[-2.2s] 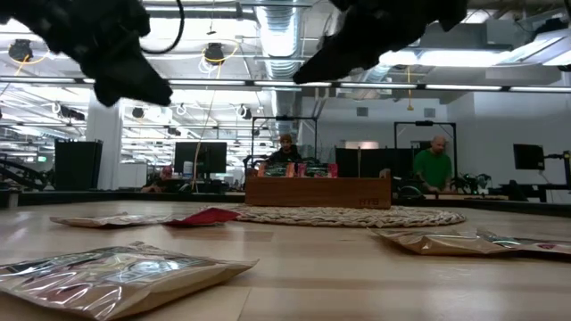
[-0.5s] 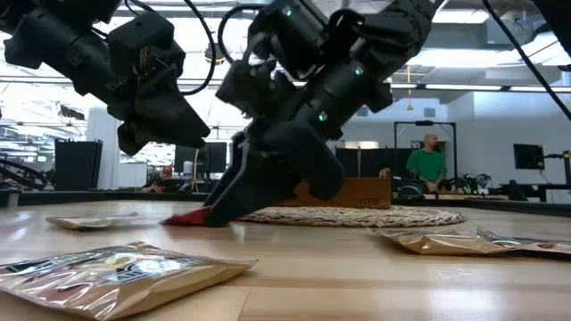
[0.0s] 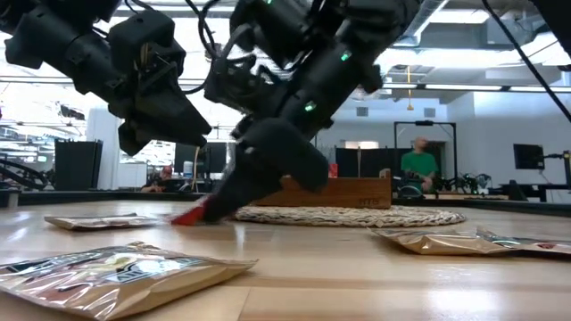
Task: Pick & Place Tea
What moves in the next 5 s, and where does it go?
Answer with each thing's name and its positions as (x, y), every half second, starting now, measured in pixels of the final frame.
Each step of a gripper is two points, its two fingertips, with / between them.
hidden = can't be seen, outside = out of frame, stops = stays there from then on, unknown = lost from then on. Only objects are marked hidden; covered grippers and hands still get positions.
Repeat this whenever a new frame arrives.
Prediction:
red tea packet: (198, 212) (234, 145) (236, 128) (230, 117) (224, 107) (222, 133) (218, 146) (216, 143) (219, 142) (254, 131) (302, 121)
robot's left gripper: (206, 141)/(210, 132) (227, 100)/(230, 86) (227, 98)/(230, 84) (226, 102)/(229, 89) (222, 110)/(224, 106) (219, 120)/(219, 120) (216, 128)/(216, 128) (213, 116)/(213, 116) (213, 116)/(213, 116) (219, 113)/(221, 99) (217, 114)/(218, 98)
robot's right gripper: (211, 221)/(211, 220) (245, 148)/(245, 147) (248, 128)/(248, 127) (241, 106)/(241, 106) (234, 107)/(234, 106) (236, 121)/(239, 110) (246, 134)/(252, 118) (225, 138)/(228, 134) (220, 127)/(220, 127) (260, 137)/(260, 137) (305, 111)/(305, 111)

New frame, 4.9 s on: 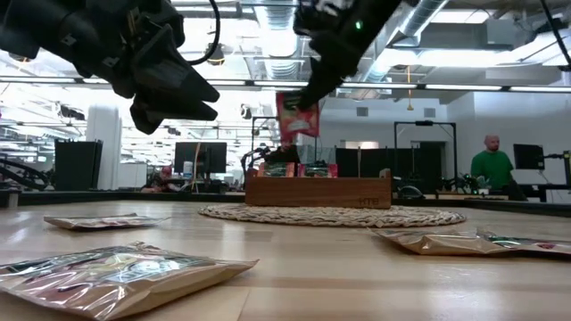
red tea packet: (298, 115) (318, 164) (318, 173) (320, 172) (320, 171) (317, 173) stops
tan tea packet: (105, 221) (105, 221) (105, 221) (105, 221) (105, 221) (105, 221) (105, 221) (105, 221) (105, 221) (105, 221) (117, 221)
robot's left gripper: (217, 115)/(218, 99) (218, 113)/(219, 97) (218, 113)/(218, 97) (217, 114)/(219, 96) (217, 114)/(219, 96) (217, 114)/(219, 97) (217, 114)/(219, 97) (215, 116)/(215, 98) (146, 184)/(154, 170) (116, 195)/(127, 190) (114, 236)/(125, 238)
robot's right gripper: (300, 108)/(300, 108) (318, 156)/(318, 156) (319, 169)/(319, 169) (315, 166)/(317, 163) (312, 161)/(312, 161) (311, 165)/(311, 165) (308, 153)/(308, 153) (309, 115)/(310, 114) (339, 69)/(340, 70) (348, 64)/(345, 68) (347, 56)/(343, 62)

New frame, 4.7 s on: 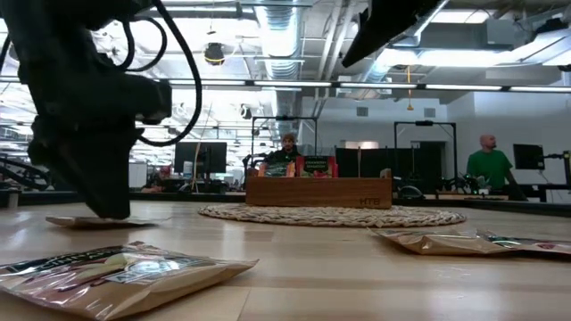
tan tea packet: (105, 221) (125, 220) (145, 219) (154, 218) (162, 216) (180, 189) (215, 125) (249, 61) (271, 29) (285, 18) (284, 18)
robot's left gripper: (108, 223)/(118, 223) (142, 220)/(145, 221) (187, 181)/(187, 181) (153, 192)/(163, 193) (150, 235)/(166, 242) (170, 225)/(171, 225) (231, 96)/(231, 96) (265, 27)/(265, 27) (288, 15)/(288, 15) (292, 9)/(292, 9) (293, 5)/(293, 4)
robot's right gripper: (348, 61)/(344, 66) (347, 53)/(343, 60) (347, 53)/(344, 59) (351, 47)/(346, 58) (350, 46)/(345, 57) (341, 37)/(337, 49) outside/(322, 5) outside outside/(310, 11) (295, 4)/(296, 26) (298, 17)/(298, 17)

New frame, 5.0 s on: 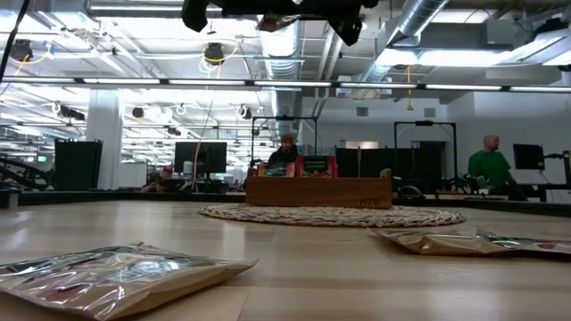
tan tea packet: (284, 18) (297, 32) (354, 125) (363, 155) (368, 170) (365, 177) stops
robot's left gripper: (293, 5)/(293, 4) outside outside outside outside outside outside (179, 22)/(184, 5) (149, 98)/(154, 74) (159, 122)/(170, 91) (129, 129)/(145, 86)
robot's right gripper: (298, 17)/(298, 17) (315, 27)/(315, 27) (361, 115)/(361, 115) (367, 137)/(367, 137) (371, 164)/(371, 164) (371, 162)/(371, 162) (373, 144)/(373, 144) (389, 84)/(387, 87) (416, 72)/(408, 75) (438, 74)/(429, 77) (497, 65)/(485, 68)

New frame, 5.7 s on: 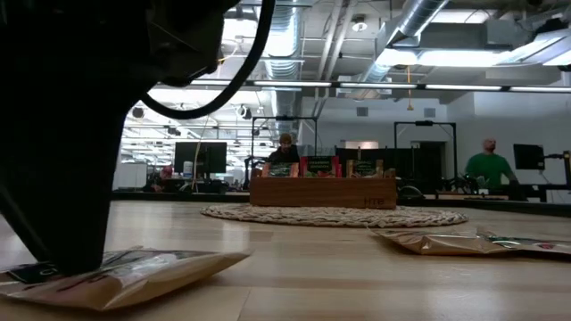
tan tea packet: (112, 275) (110, 240) (177, 85) hidden hidden hidden hidden hidden hidden hidden hidden
robot's left gripper: (35, 280)/(57, 296) (41, 312)/(42, 313) (153, 92)/(153, 92) outside outside outside outside outside outside outside outside
robot's right gripper: outside/(539, 3) outside outside outside outside outside outside outside outside outside outside

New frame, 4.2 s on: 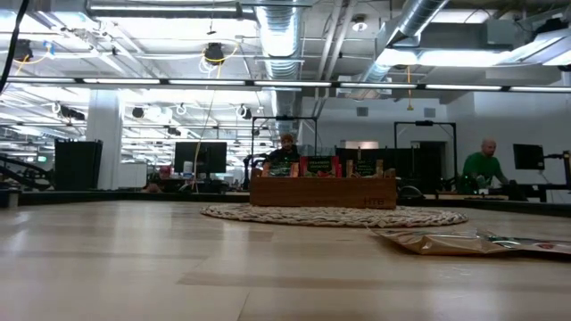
tan tea packet: hidden hidden hidden (352, 121) (362, 158) (366, 172) (365, 179) stops
robot's left gripper: outside outside outside outside outside outside outside outside outside (224, 77)/(224, 66) (236, 88)/(239, 76)
robot's right gripper: outside outside (361, 35)/(361, 35) (349, 108)/(349, 108) (360, 139)/(360, 139) (360, 156)/(360, 156) (357, 153)/(360, 153) (364, 125)/(368, 126) (380, 78)/(377, 86) (453, 107)/(435, 117) (480, 164)/(452, 170)

